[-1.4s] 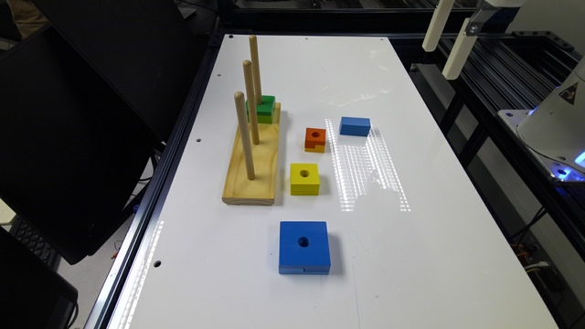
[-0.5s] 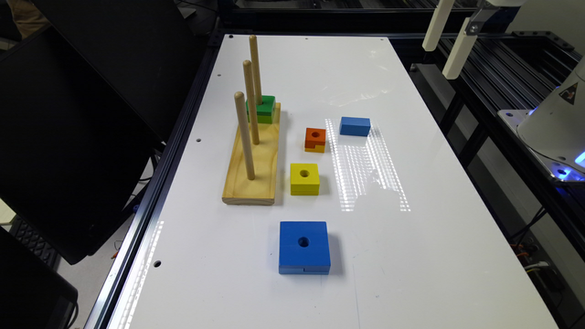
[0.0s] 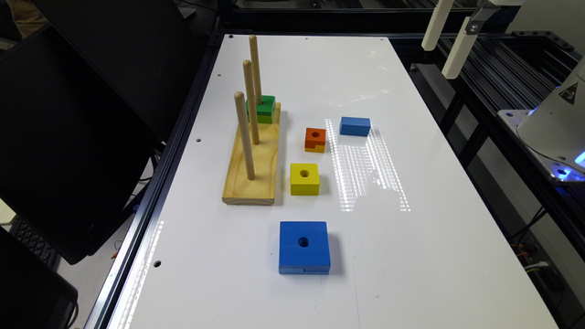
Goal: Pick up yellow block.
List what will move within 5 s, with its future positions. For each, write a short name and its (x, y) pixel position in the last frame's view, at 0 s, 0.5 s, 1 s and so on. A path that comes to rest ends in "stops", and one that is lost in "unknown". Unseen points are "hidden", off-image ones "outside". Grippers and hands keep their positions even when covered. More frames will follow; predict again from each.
gripper: (439, 51) (435, 51) (422, 52) (409, 50) (388, 54) (370, 61) (356, 66) (345, 75) (341, 82) (335, 100) (321, 100)

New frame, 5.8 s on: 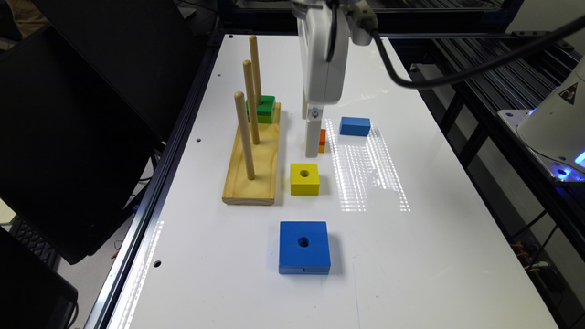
gripper: (314, 120) (311, 131) (310, 139) (309, 148) (309, 156) (309, 158) (307, 158) (304, 162) (303, 166) (303, 171) (302, 171)

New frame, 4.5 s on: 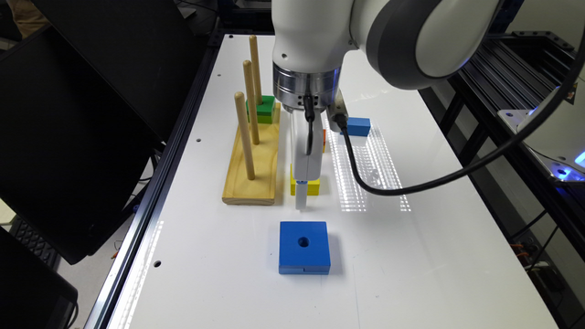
yellow block: (304, 179) (305, 180) (305, 180) (305, 181) (305, 181) (305, 181) (304, 180) (304, 175) (306, 157) (309, 143) (312, 121)
gripper: (303, 171) (302, 171) (303, 171) (303, 171) (303, 171) (303, 171) (302, 170) (301, 164) (305, 148) (309, 124) (308, 118)

